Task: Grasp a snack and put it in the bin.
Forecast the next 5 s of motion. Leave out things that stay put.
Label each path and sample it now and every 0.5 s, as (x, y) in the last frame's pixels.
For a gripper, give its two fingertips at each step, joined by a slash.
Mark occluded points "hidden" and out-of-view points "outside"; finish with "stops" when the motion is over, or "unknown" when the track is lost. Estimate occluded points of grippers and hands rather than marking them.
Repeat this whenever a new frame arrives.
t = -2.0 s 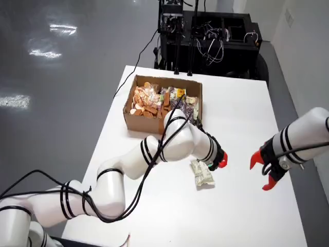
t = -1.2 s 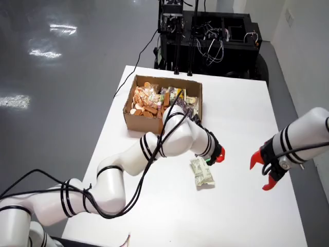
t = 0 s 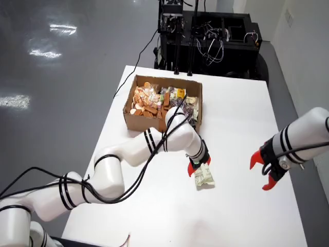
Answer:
pale green snack packet: (202, 172) (202, 172) (202, 172) (202, 172) (202, 172) (201, 172) (200, 171) (199, 170) (197, 169) (196, 168) (195, 168)
left gripper: (208, 165)/(190, 177) (213, 170)/(193, 178) (215, 168)/(197, 175) (217, 164)/(201, 170) (218, 165)/(204, 169) (217, 166)/(204, 169) (213, 169)/(201, 170) (209, 171)/(198, 171) (204, 174)/(194, 172) (200, 177)/(191, 173) (196, 180)/(188, 174)

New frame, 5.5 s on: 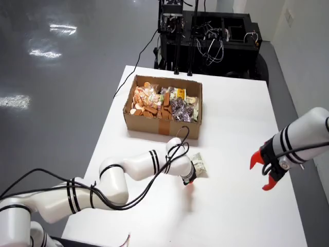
pale green snack packet: (193, 167) (193, 167) (193, 167) (193, 167) (193, 167) (193, 166) (193, 164) (193, 160) (192, 157) (189, 139) (186, 118)
left gripper: (191, 183)/(185, 175) (194, 154)/(186, 149) (192, 161)/(184, 151) (196, 168)/(185, 156) (195, 168)/(184, 156) (196, 171)/(184, 159) (195, 171)/(185, 160) (194, 168)/(187, 160) (193, 162)/(187, 156) (189, 143)/(184, 138) (185, 122)/(180, 117)

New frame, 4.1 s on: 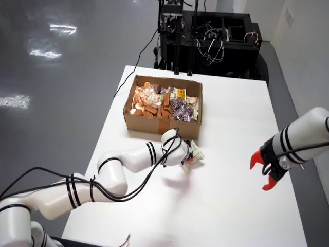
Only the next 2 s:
pale green snack packet: (192, 156) (189, 135) (186, 113) (185, 110) (184, 111)
left gripper: (192, 161)/(187, 155) (188, 139)/(183, 134) (184, 118)/(180, 113) (184, 109)/(178, 103) (185, 103)/(176, 97)

